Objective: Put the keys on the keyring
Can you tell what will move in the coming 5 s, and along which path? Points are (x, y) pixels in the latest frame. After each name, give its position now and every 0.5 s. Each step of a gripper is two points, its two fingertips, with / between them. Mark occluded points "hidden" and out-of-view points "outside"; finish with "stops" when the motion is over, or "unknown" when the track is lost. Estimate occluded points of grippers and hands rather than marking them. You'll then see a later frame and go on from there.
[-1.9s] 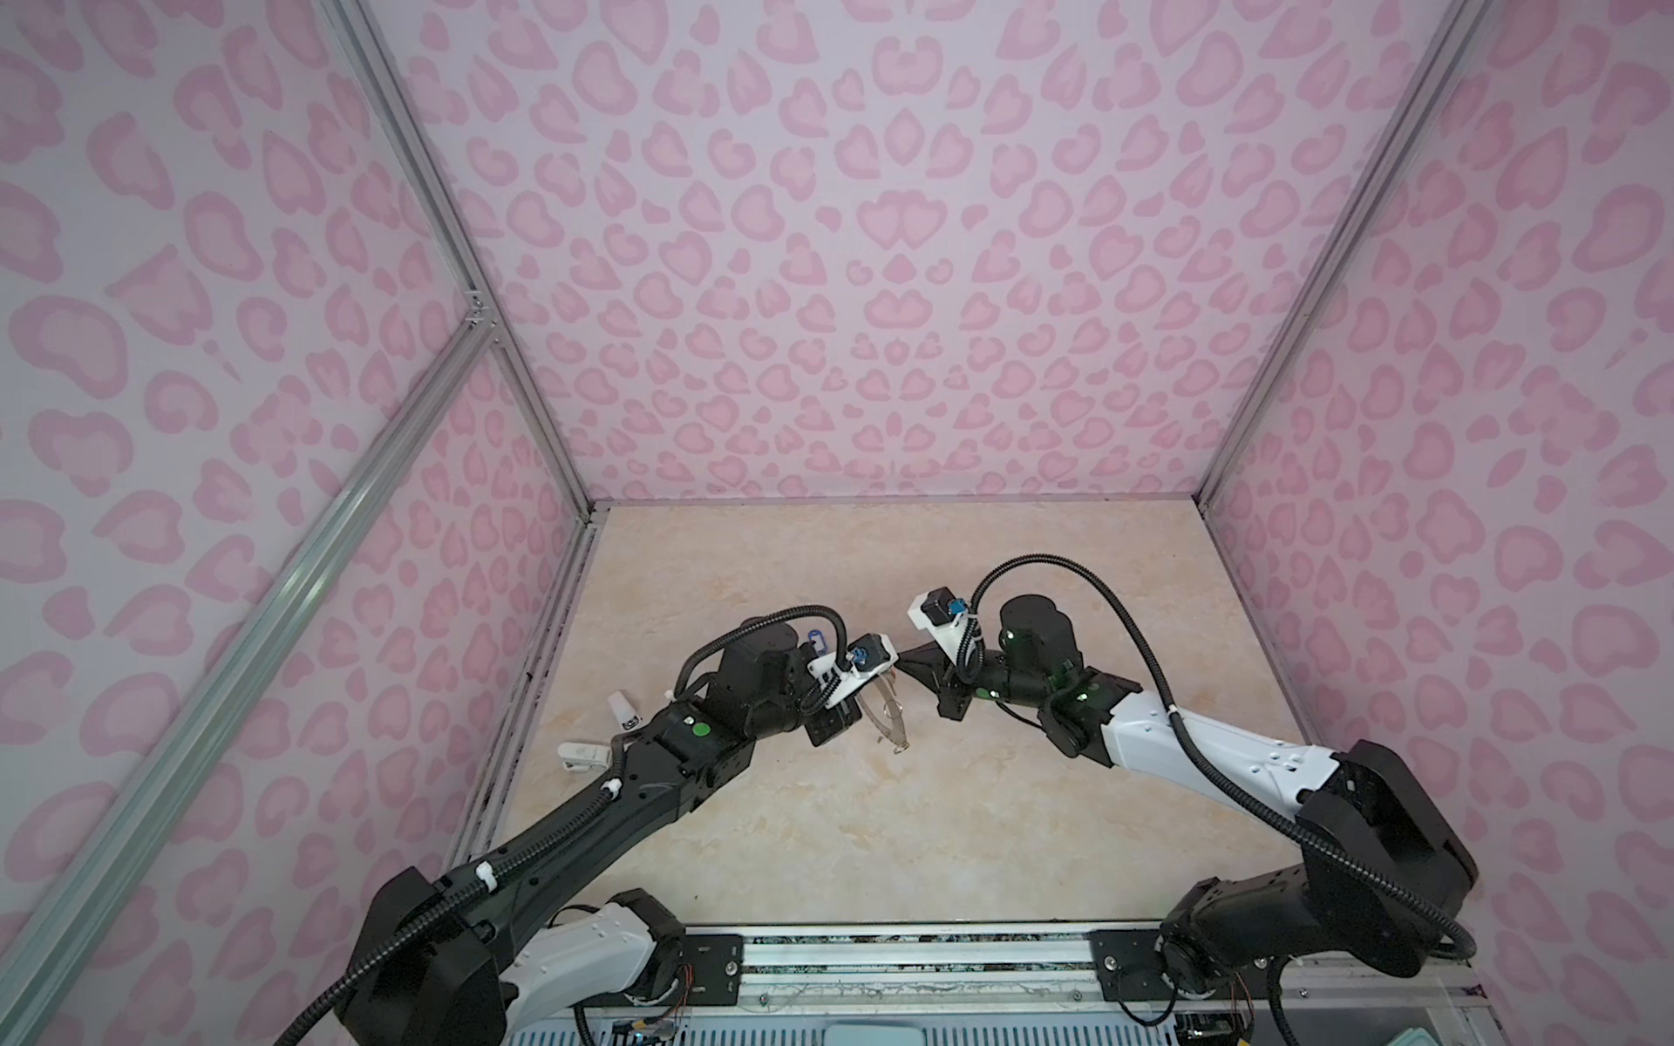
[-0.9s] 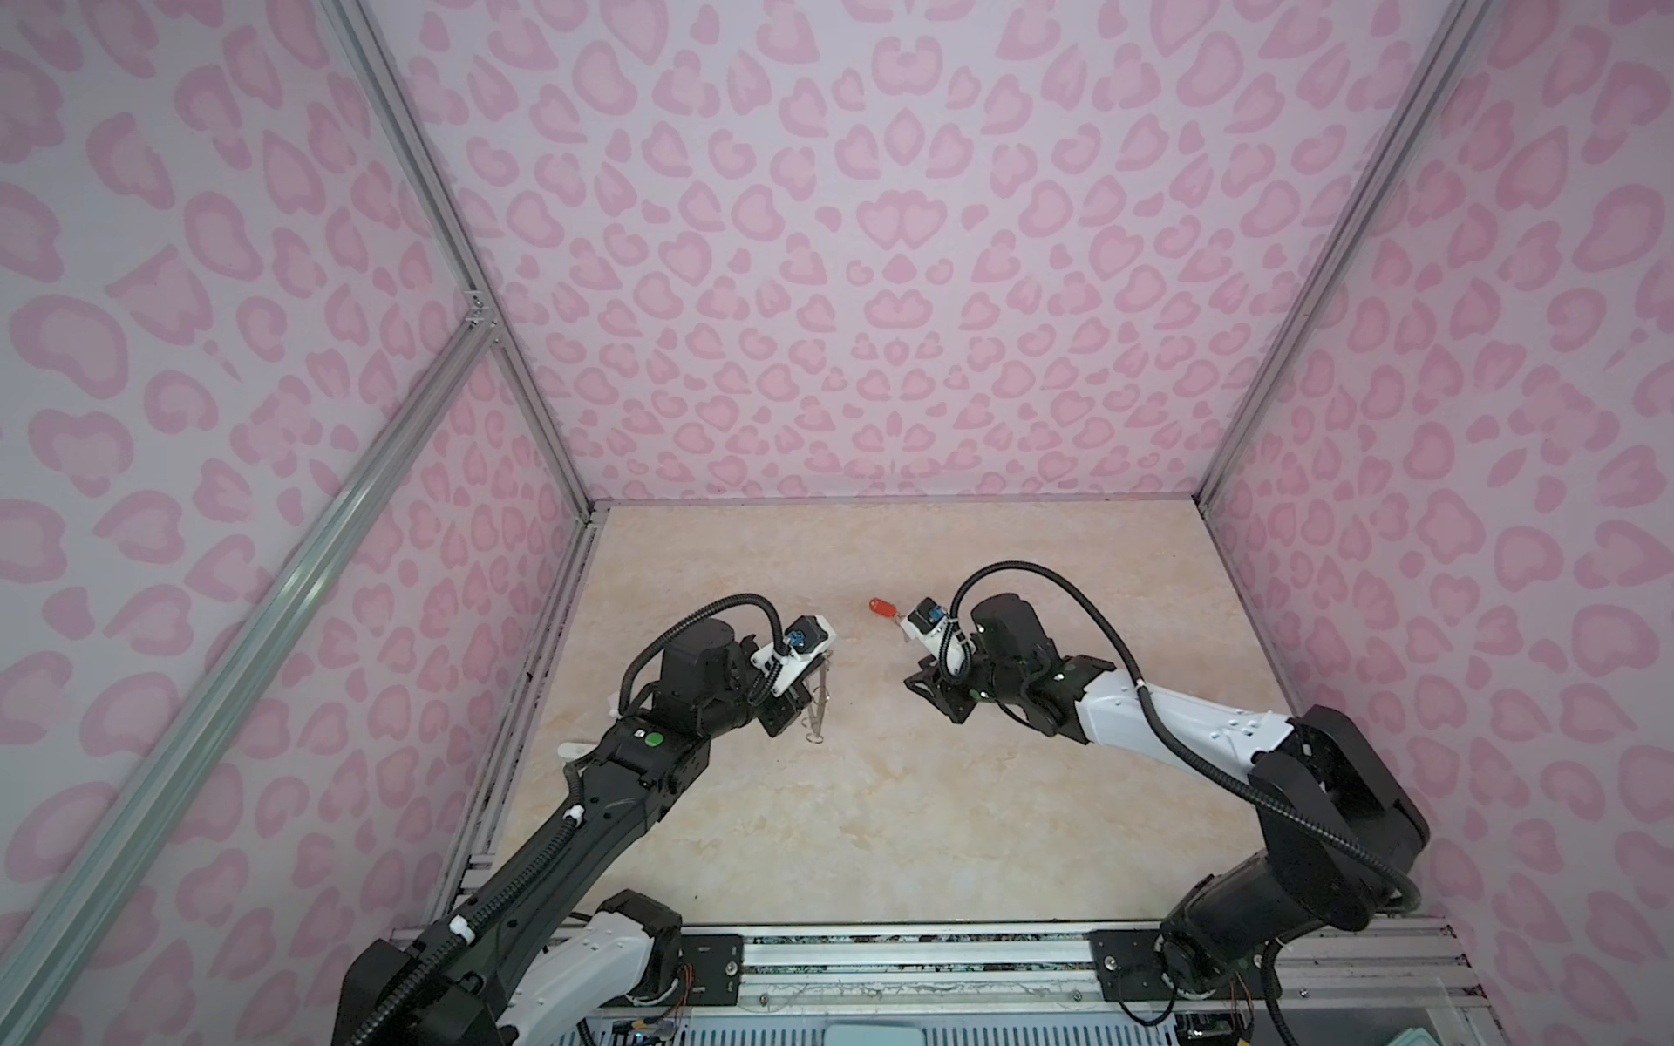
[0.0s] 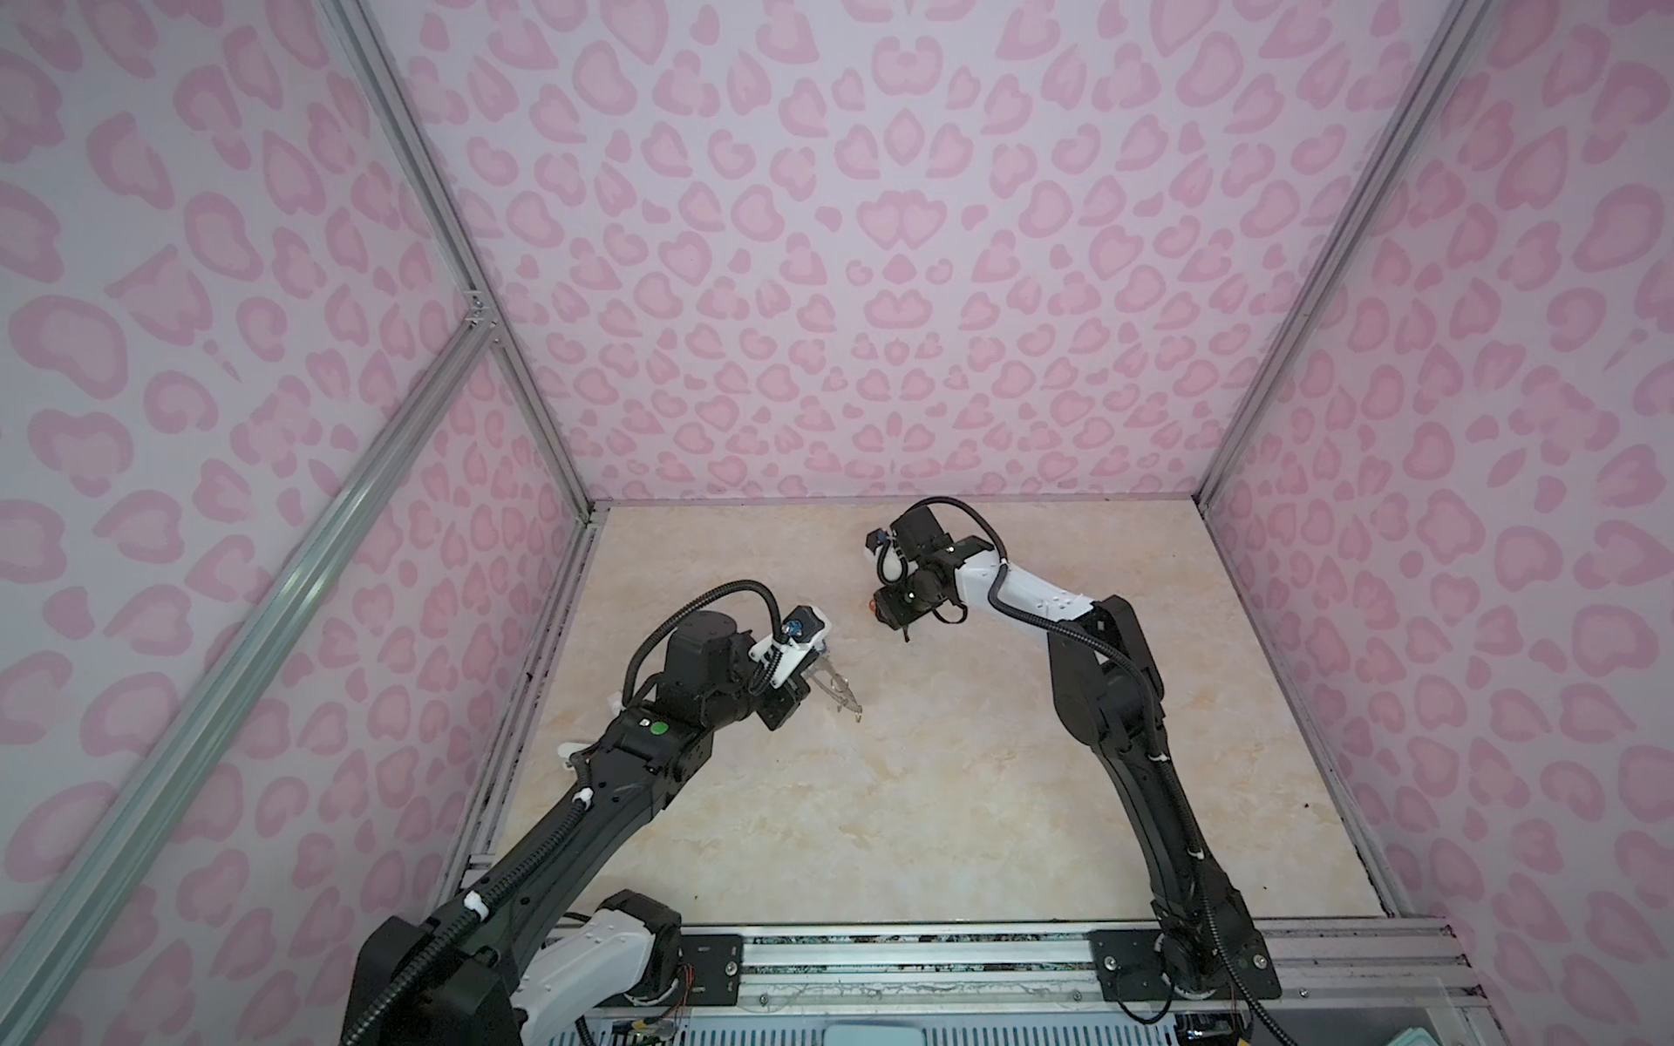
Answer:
large flat metal keyring: (827, 677) (827, 685) (826, 689) (824, 692) (822, 693) (823, 689) (829, 691) (831, 694) (860, 713) (870, 721) (873, 720)
key with red tag: (882, 607) hidden hidden hidden hidden hidden hidden (912, 692) (895, 710) (890, 703) (885, 697)
robot's left gripper: (815, 654)/(816, 655) (816, 654)/(817, 654) (818, 658)/(819, 658) (816, 659)/(817, 660) (816, 660)/(816, 661) (816, 660)/(816, 661) (817, 661)/(818, 661) (826, 665)/(826, 665) (854, 677)/(854, 678) (866, 685)/(866, 686) (867, 687)/(867, 687)
robot's right gripper: (877, 617)/(898, 606) (879, 689)/(891, 676) (914, 693)/(927, 675) (908, 668)/(915, 656) (900, 670)/(903, 659) (907, 665)/(907, 664) (908, 672)/(909, 671) (912, 679)/(912, 679) (896, 705)/(897, 704) (886, 693)/(886, 692) (883, 686)/(883, 686)

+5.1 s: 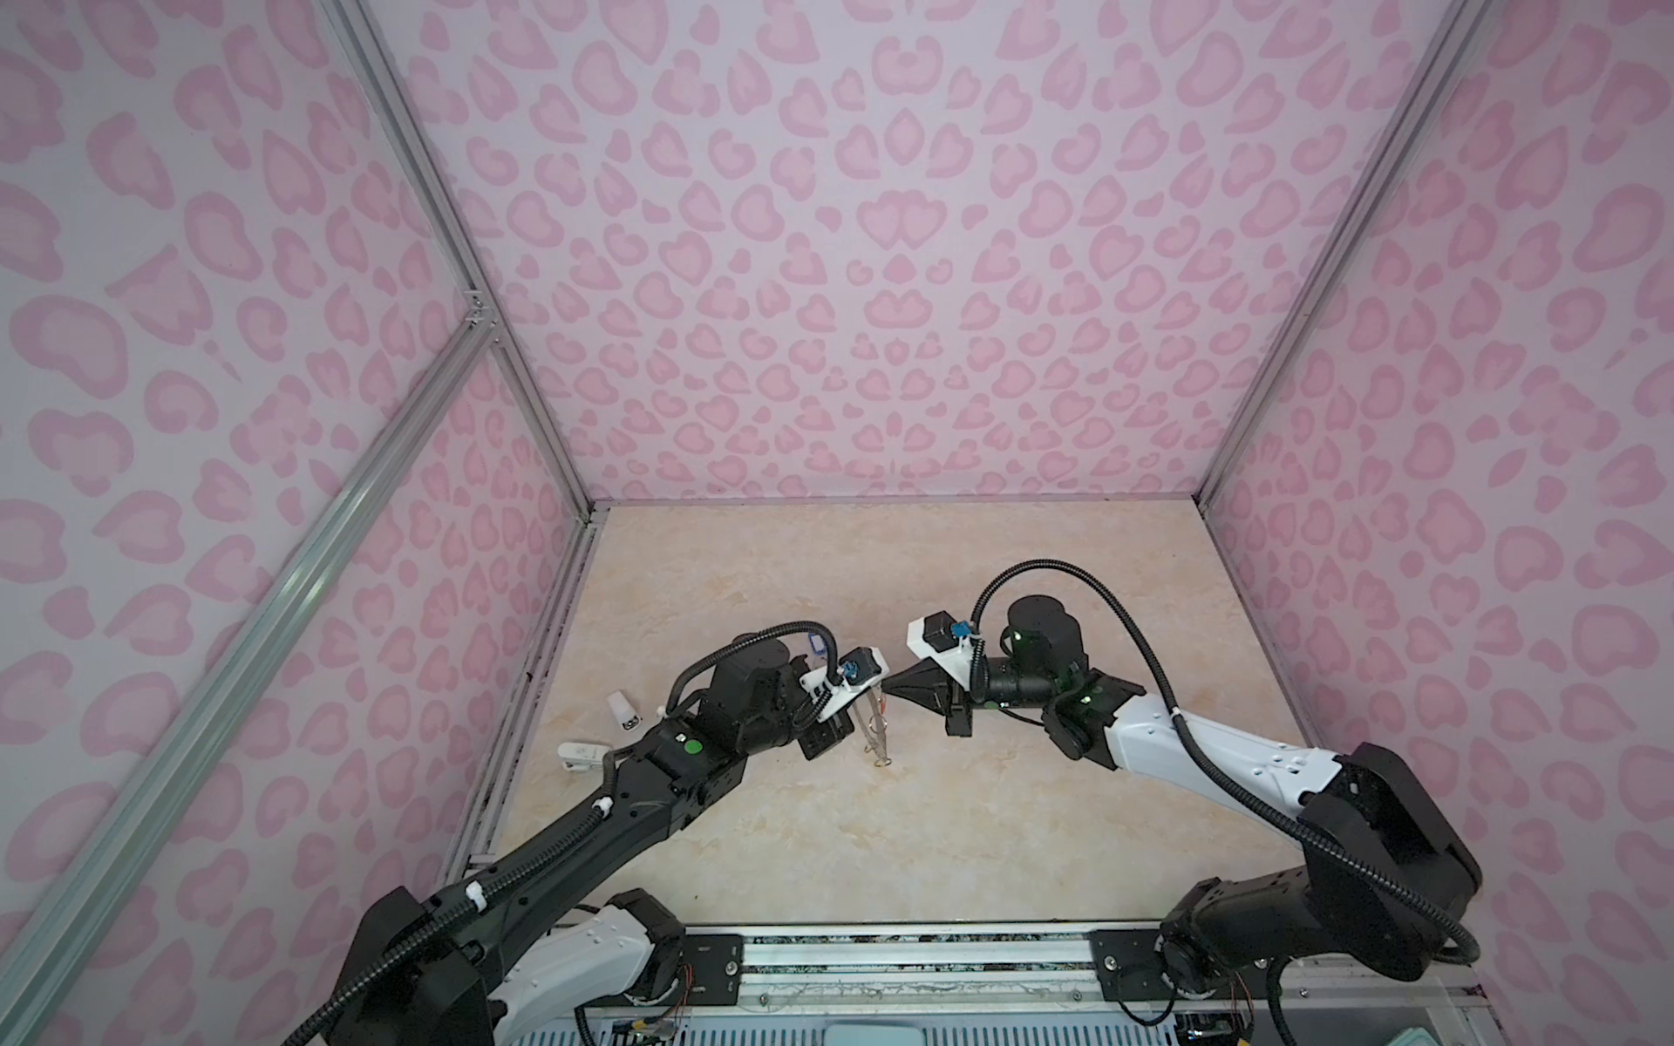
large flat metal keyring: (874, 719) (870, 715) (872, 711) (873, 711) (874, 711) (878, 710) (895, 716) (904, 725) stops
key with red tag: (884, 696) (884, 692) (883, 690) (882, 690) (882, 688) (888, 689) (901, 695) (909, 702) stops
robot's left gripper: (867, 687)/(867, 687) (865, 686)/(865, 686) (864, 680)/(864, 681) (866, 680)/(867, 680) (866, 676)/(867, 676) (869, 676)/(870, 677) (889, 680)/(889, 681) (902, 688)/(903, 688) (903, 691)/(903, 691) (894, 669)/(901, 692) (911, 676)/(914, 696)
robot's right gripper: (884, 685)/(884, 685) (886, 676)/(886, 676) (883, 675)/(883, 675) (881, 673)/(881, 673) (885, 669)/(885, 668) (888, 669)/(888, 669) (923, 687)/(928, 665) (916, 702)/(918, 683) (911, 691)/(912, 686) stops

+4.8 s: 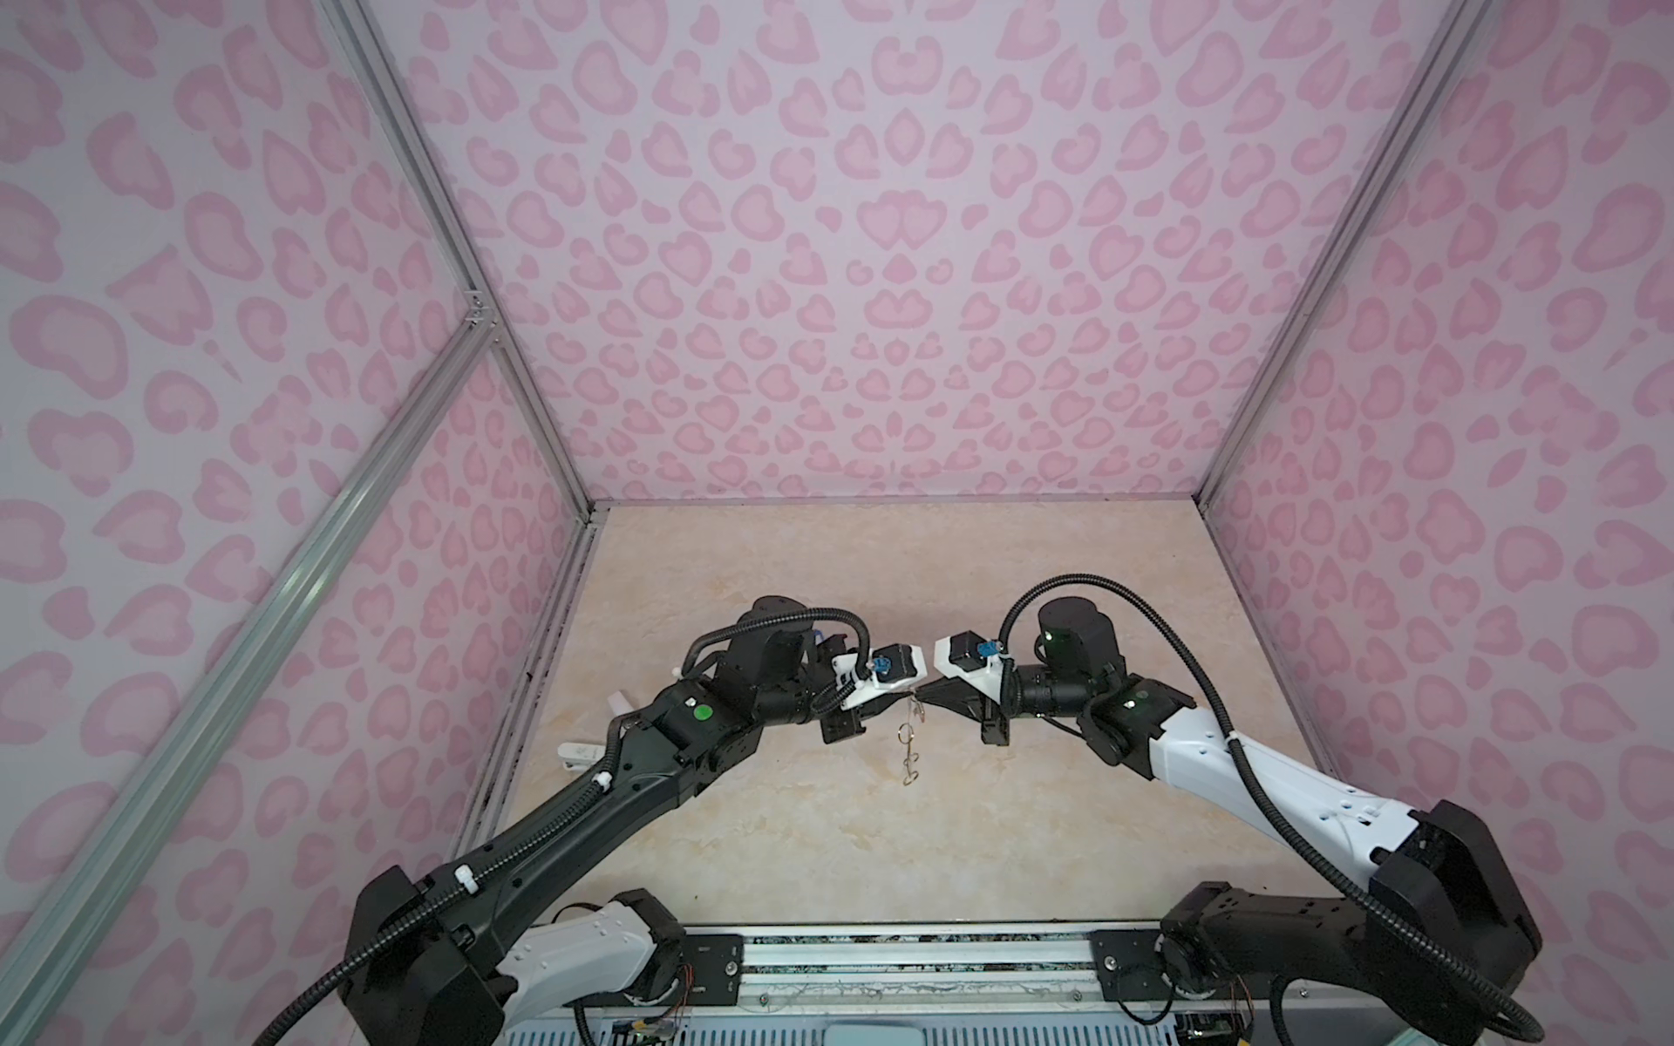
robot's right gripper: (917, 695)/(917, 694) (916, 702)/(917, 701) (916, 699)/(916, 698) (934, 695)/(936, 685) (928, 691)/(931, 678) (925, 683)/(925, 681) (924, 686)/(924, 684) (943, 691)/(946, 672) (937, 681)/(940, 664) stops

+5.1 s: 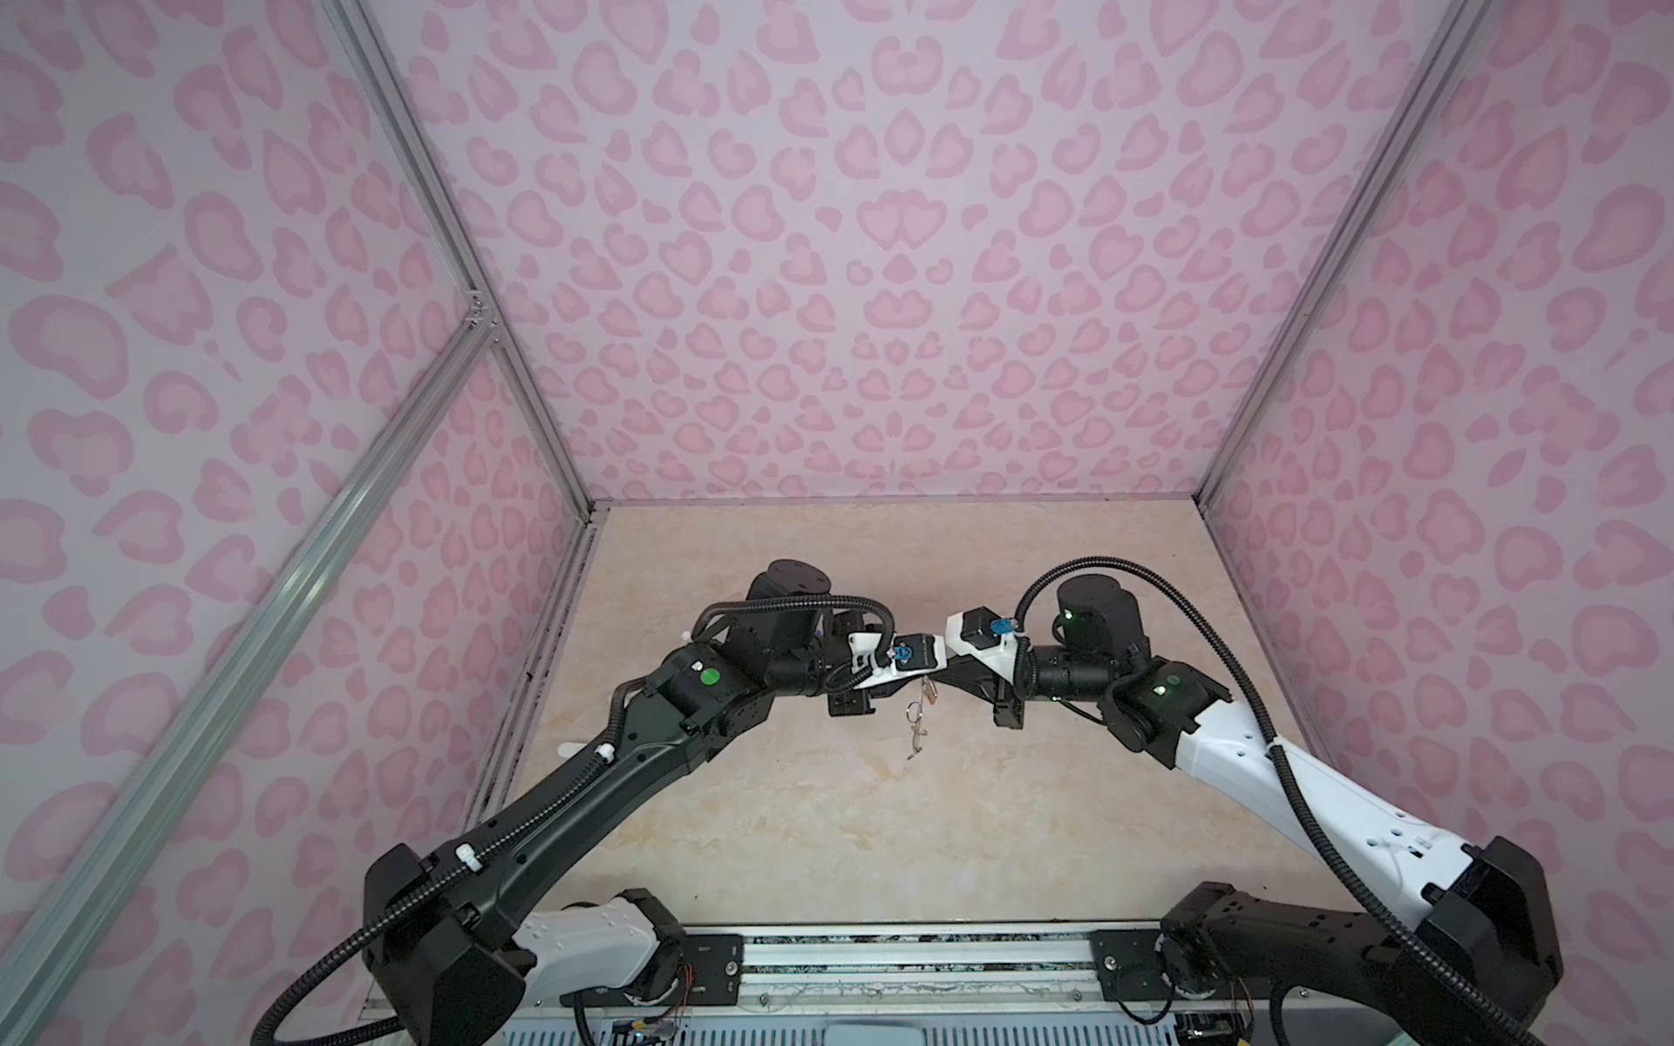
large flat metal keyring: (918, 706) (915, 709) (912, 712) (911, 700) (916, 686) (924, 672) (915, 673) (923, 676) (929, 688) stops
key with red tag: (931, 690) (926, 695) (925, 695) (921, 678) (929, 660) (935, 648) (933, 648) (936, 650) (941, 661) stops
robot's left gripper: (918, 647)/(920, 671) (923, 654)/(924, 673) (922, 666)/(922, 669) (916, 660)/(917, 660) (927, 638)/(927, 639) (930, 628)/(930, 628) (935, 620)/(935, 621) (937, 635)/(937, 635) (940, 645)/(940, 645) stops
robot's right gripper: (929, 673)/(929, 673) (926, 678)/(926, 677) (925, 675)/(925, 674) (939, 687)/(944, 668) (931, 676)/(940, 654) (932, 649)/(937, 639) (932, 645)/(933, 644) (954, 661)/(963, 640) (959, 651)/(964, 634) (944, 655)/(947, 643) (942, 654)/(942, 654)

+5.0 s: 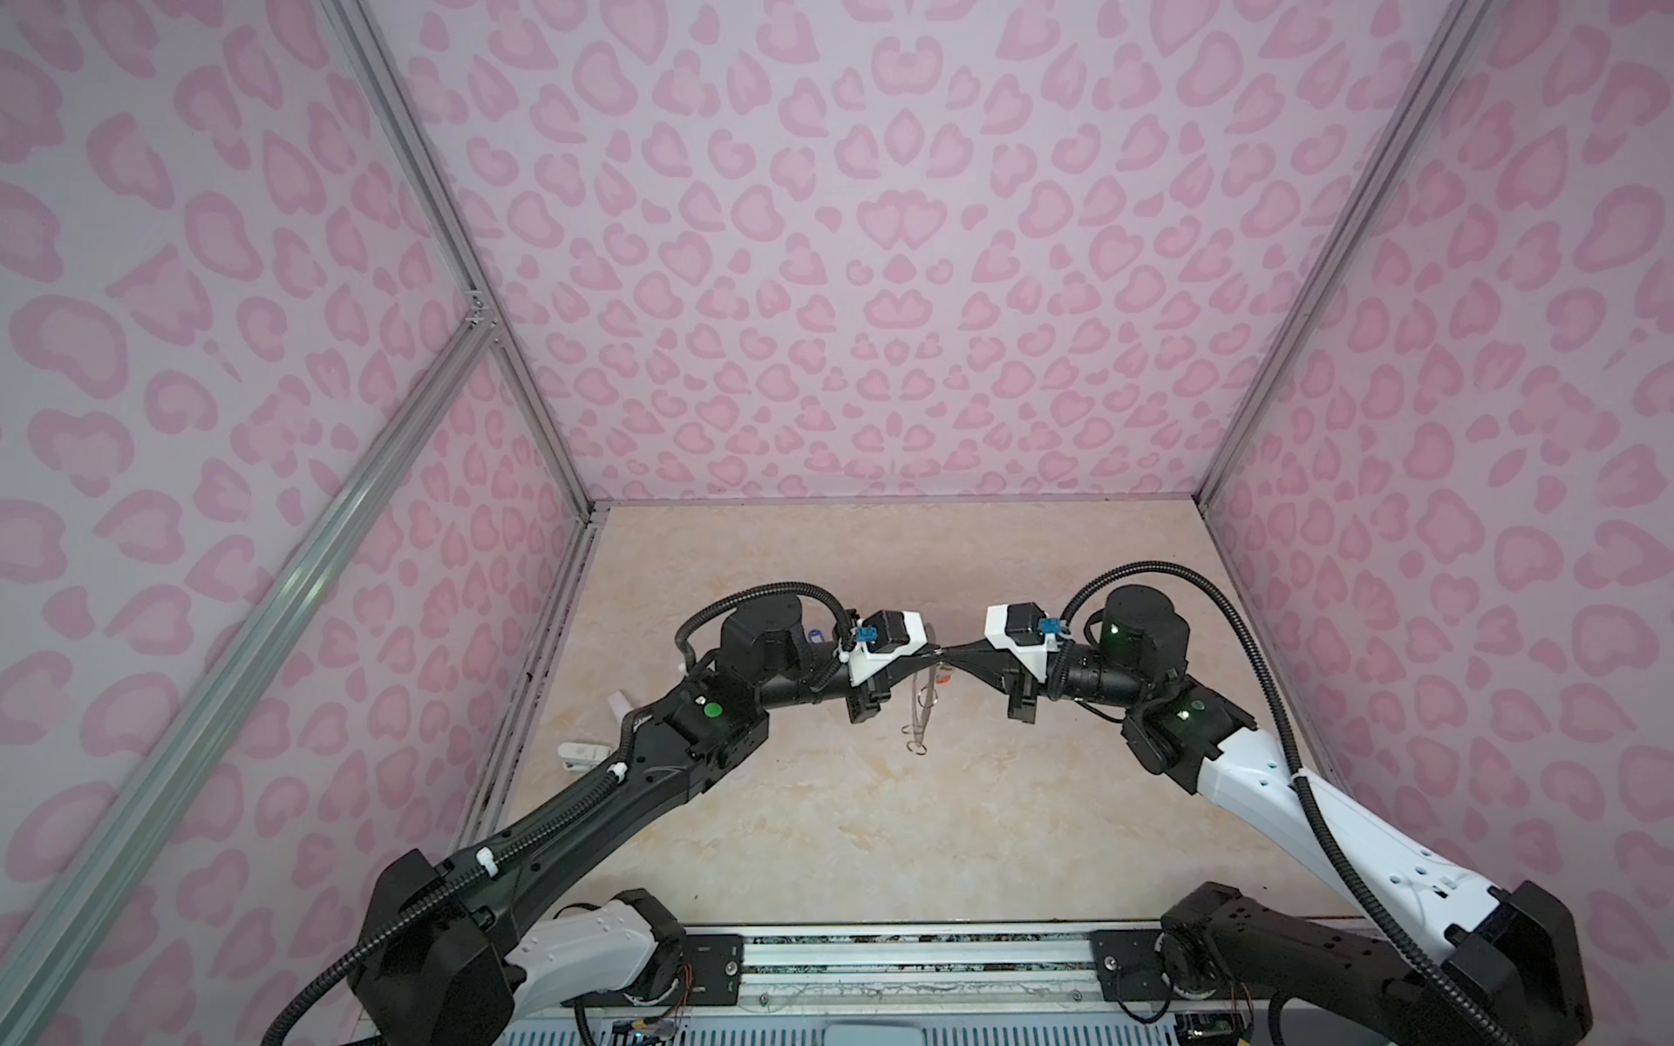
key with red tag: (942, 672) (942, 672) (944, 698) (944, 698) (942, 698) (937, 670) (941, 654) (944, 626) stops
robot's left gripper: (938, 649)/(941, 658) (927, 630)/(933, 653) (941, 654)/(944, 675) (937, 658)/(939, 675) (938, 668)/(938, 669) (925, 648)/(925, 649) (935, 629)/(935, 630) stops

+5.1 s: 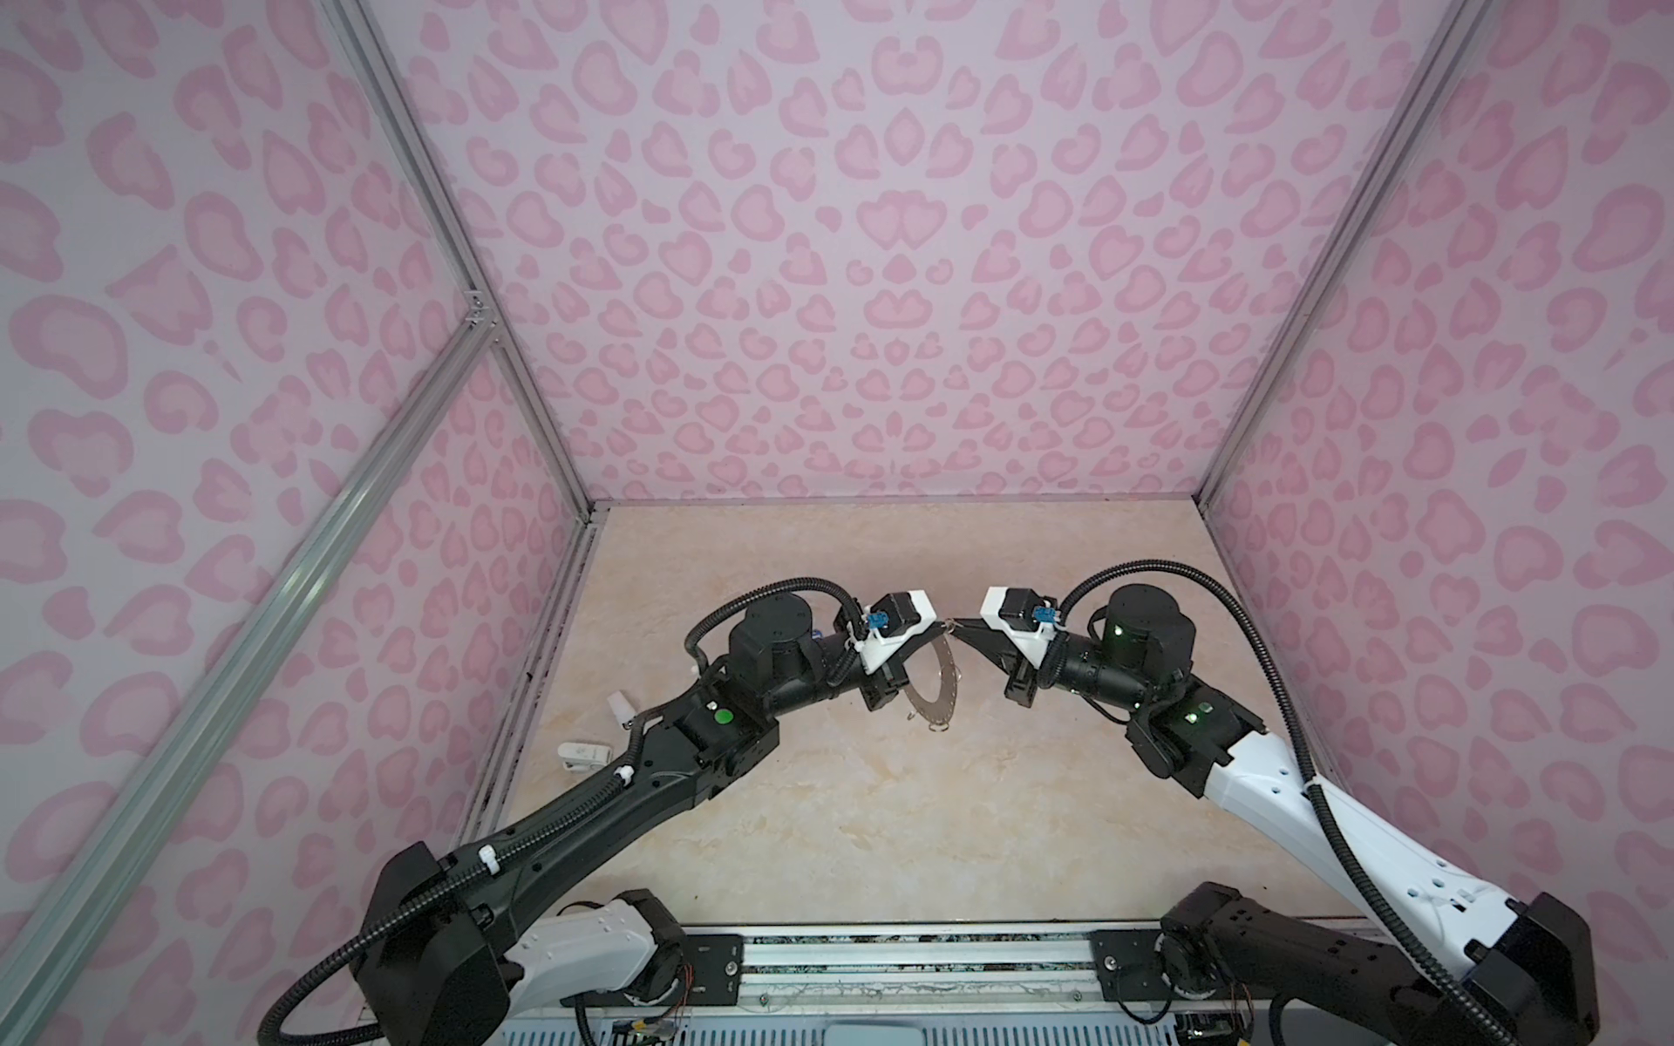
large flat metal keyring: (929, 675) (929, 677) (942, 680) (918, 700) (895, 719) (882, 737) (911, 745) (933, 747) stops
key with red tag: (949, 635) (949, 635) (949, 641) hidden hidden hidden hidden (1004, 732) (1012, 727) hidden hidden
robot's left gripper: (943, 626)/(943, 627) (940, 629)/(940, 630) (939, 635)/(940, 635) (932, 636)/(937, 646) (842, 616)/(862, 637) (796, 627)/(820, 643) (807, 633)/(829, 648) (817, 629)/(839, 644) (806, 617)/(841, 638) (801, 633)/(834, 645) (792, 656)/(824, 664)
robot's right gripper: (951, 626)/(952, 625) (953, 628)/(954, 627) (953, 632)/(953, 631) (955, 633)/(955, 633) (912, 677)/(912, 676) (906, 701)/(906, 700) (979, 730)/(979, 729) (1017, 737)/(1020, 726) (1023, 692)/(1035, 669) (933, 753)/(934, 731) (911, 757)/(906, 735)

